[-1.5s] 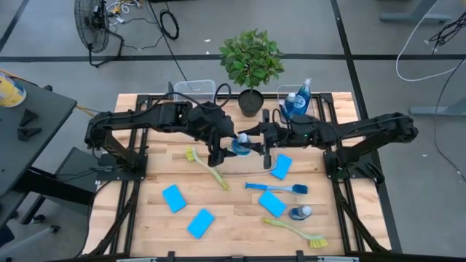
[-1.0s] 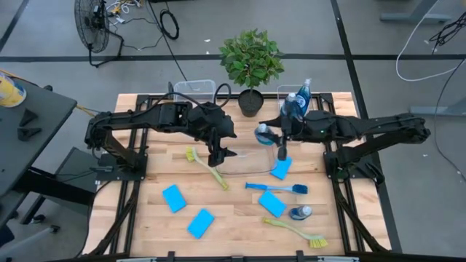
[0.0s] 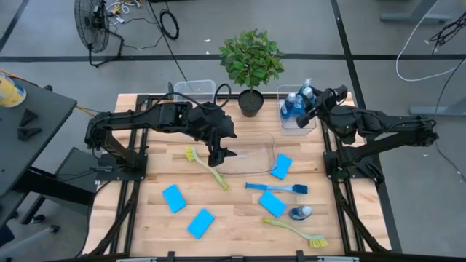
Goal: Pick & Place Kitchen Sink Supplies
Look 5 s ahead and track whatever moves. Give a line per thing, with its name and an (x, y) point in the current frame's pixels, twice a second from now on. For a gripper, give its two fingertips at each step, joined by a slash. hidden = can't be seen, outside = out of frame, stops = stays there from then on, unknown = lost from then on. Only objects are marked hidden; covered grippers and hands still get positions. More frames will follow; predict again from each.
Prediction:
blue dish soap bottle: (306, 100) (307, 101) (308, 102) (307, 99) (306, 95) (304, 90) (304, 84) (303, 87) (296, 99) (290, 106) (290, 107)
robot's right gripper: (302, 92)/(308, 88) (308, 89)/(316, 86) (306, 93)/(313, 90) (302, 91)/(309, 87) (300, 84)/(306, 80) (300, 77)/(306, 73) (300, 72)/(306, 68) (298, 77)/(303, 72) (294, 92)/(298, 87) (286, 94)/(290, 90) (285, 98)/(289, 94)

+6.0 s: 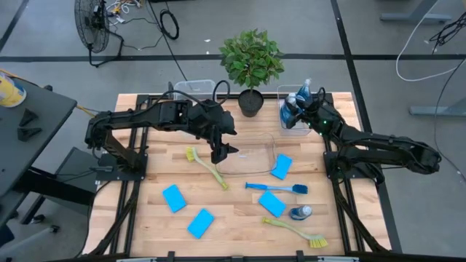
blue dish soap bottle: (288, 111) (289, 117) (290, 119) stops
robot's right gripper: (287, 102)/(292, 99) (287, 108)/(292, 104) (289, 111)/(294, 108) (288, 114)/(294, 110) (286, 113)/(295, 106) (287, 112)/(296, 104) (290, 106)/(299, 98) (282, 113)/(287, 100) (296, 126)/(297, 110) (306, 154)/(300, 139) (311, 178)/(302, 164)

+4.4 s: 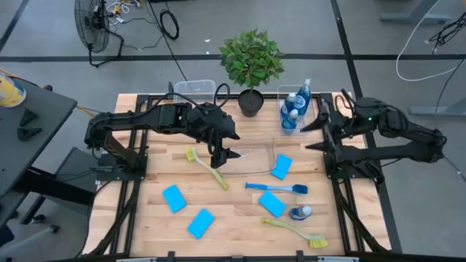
blue dish soap bottle: (300, 213) (300, 213) (300, 213) (300, 213) (300, 213) (300, 213) (300, 213) (301, 215) (302, 211) (303, 203) (305, 182)
robot's right gripper: (304, 148)/(300, 132) (310, 173)/(301, 160) (313, 195)/(304, 181) (313, 211)/(305, 197) (313, 219)/(306, 204) (306, 219)/(300, 203) (308, 221)/(302, 207) (307, 218)/(304, 210) (308, 217)/(305, 210) (306, 201)/(305, 194) (307, 181)/(308, 175)

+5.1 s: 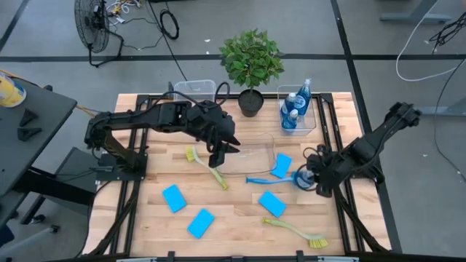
blue dish soap bottle: (306, 178) (315, 164) (312, 141) (315, 124) (314, 110) (312, 104) (310, 108) (307, 114) (305, 118) stops
robot's left gripper: (240, 145)/(239, 152) (239, 146)/(239, 147) (242, 144)/(242, 144) stops
robot's right gripper: (308, 178)/(309, 172) (316, 162)/(317, 156) (316, 140)/(319, 134) (318, 121)/(323, 117) (315, 105)/(321, 102) (316, 100)/(322, 97) (312, 104)/(318, 101) (307, 111)/(313, 108) (305, 115)/(310, 113) (302, 118)/(308, 115) (299, 119)/(309, 115)

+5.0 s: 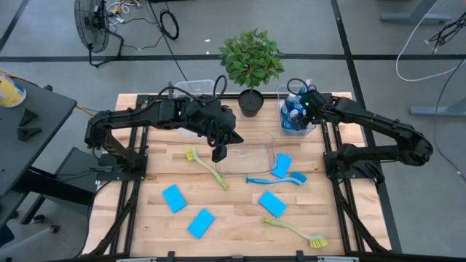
robot's left gripper: (243, 141)/(243, 141) (243, 141)/(243, 141) (243, 142)/(243, 143) (242, 142)/(242, 142) (245, 140)/(245, 140) (249, 147)/(249, 147) (251, 164)/(251, 164) (253, 166)/(252, 166) (254, 166)/(254, 166) (238, 166)/(238, 166) (204, 166)/(204, 166)
robot's right gripper: (299, 119)/(309, 115) (304, 114)/(314, 111) (301, 116)/(309, 112) (293, 125)/(296, 120) (290, 131)/(290, 130) (288, 132)/(288, 132) (283, 140)/(283, 140) (279, 144)/(279, 144) (275, 144)/(275, 144) (272, 146)/(272, 146) (272, 147)/(272, 147)

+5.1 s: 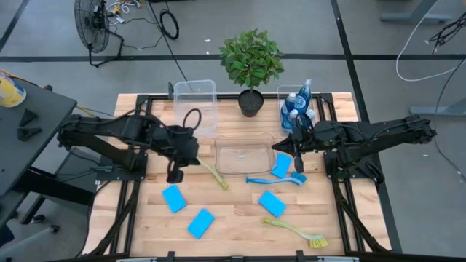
robot's left gripper: (200, 165)/(200, 165) (183, 176)/(183, 176) (173, 173)/(172, 174) (170, 175)/(168, 178) (180, 170)/(175, 180) (198, 160)/(193, 171) (203, 158)/(198, 169) (203, 161)/(198, 171) (202, 161)/(198, 170) (201, 164)/(200, 167) (198, 165)/(197, 167)

